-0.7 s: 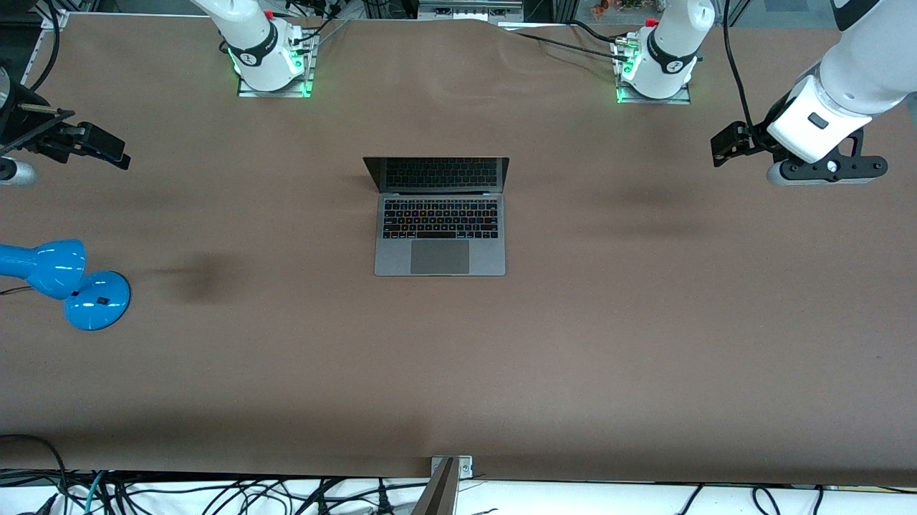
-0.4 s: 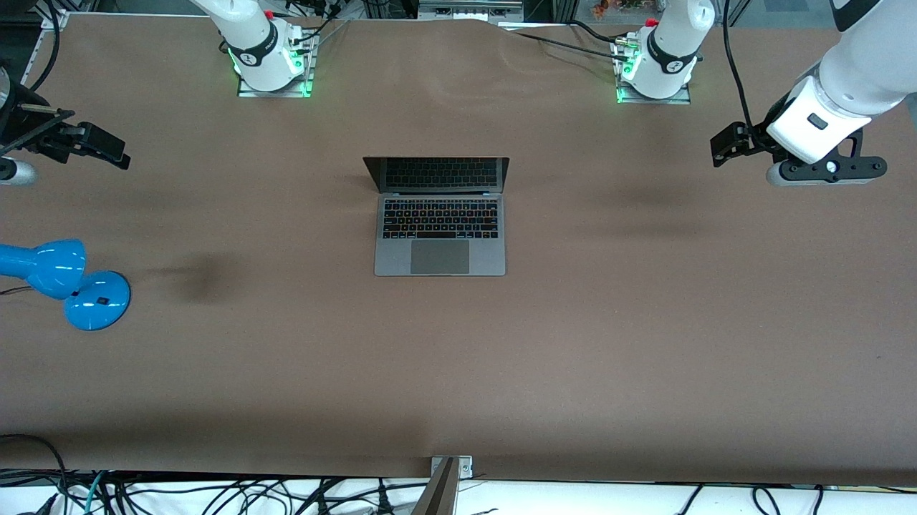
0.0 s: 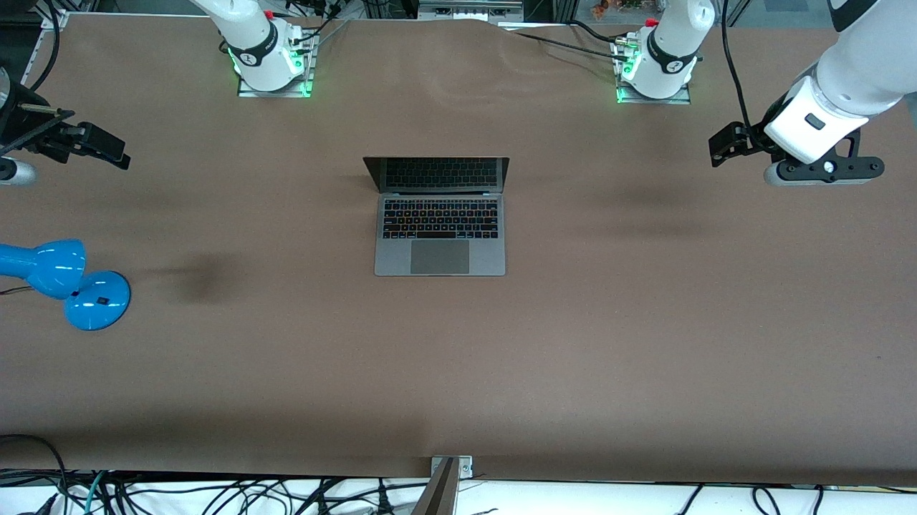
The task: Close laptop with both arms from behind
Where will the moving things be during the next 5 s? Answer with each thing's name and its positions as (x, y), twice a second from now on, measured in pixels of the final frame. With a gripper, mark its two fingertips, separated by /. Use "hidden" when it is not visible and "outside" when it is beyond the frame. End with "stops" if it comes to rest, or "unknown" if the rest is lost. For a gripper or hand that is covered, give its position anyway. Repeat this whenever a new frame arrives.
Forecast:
robot's left gripper: (714, 161)/(770, 160) (695, 154)/(751, 155) (607, 111)/(660, 116) (537, 88)/(586, 89) (494, 84)/(539, 84) (473, 84)/(515, 79) (474, 84)/(499, 81) (494, 100)/(494, 100) (493, 117)/(493, 117) (495, 145)/(496, 145) (495, 170)/(496, 170)
robot's right gripper: (69, 158)/(125, 164) (69, 158)/(125, 164) (69, 158)/(125, 164) (69, 158)/(125, 164) (70, 156)/(126, 162) (106, 148)/(161, 150) (225, 147)/(274, 140) (324, 126)/(367, 120) (368, 121)/(378, 118) (383, 142)/(383, 142) (378, 168)/(378, 168)

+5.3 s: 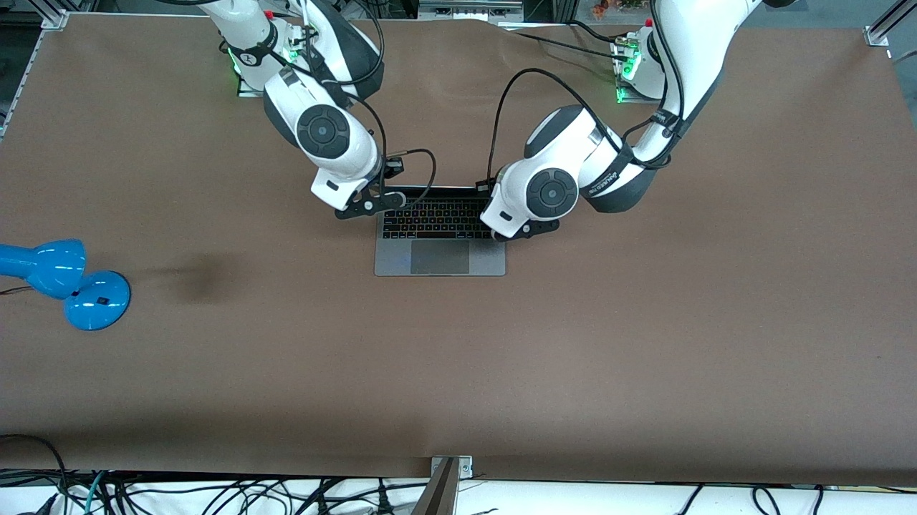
robot's left gripper: (498, 181)/(499, 181) (506, 203)/(507, 203) (507, 218)/(507, 218) (502, 231)/(502, 231) (497, 240)/(498, 240) (492, 244)/(503, 240) (486, 257)/(520, 244) (519, 242)/(561, 231) (600, 199)/(650, 194) (703, 170)/(758, 169) (735, 148)/(792, 152)
robot's right gripper: (379, 180)/(379, 180) (375, 205)/(375, 205) (374, 233)/(375, 233) (374, 249)/(375, 249) (375, 265)/(376, 265) (377, 273)/(379, 272) (338, 274)/(363, 270) (272, 262)/(314, 255) (168, 240)/(214, 233) (103, 209)/(157, 204) (51, 141)/(114, 148)

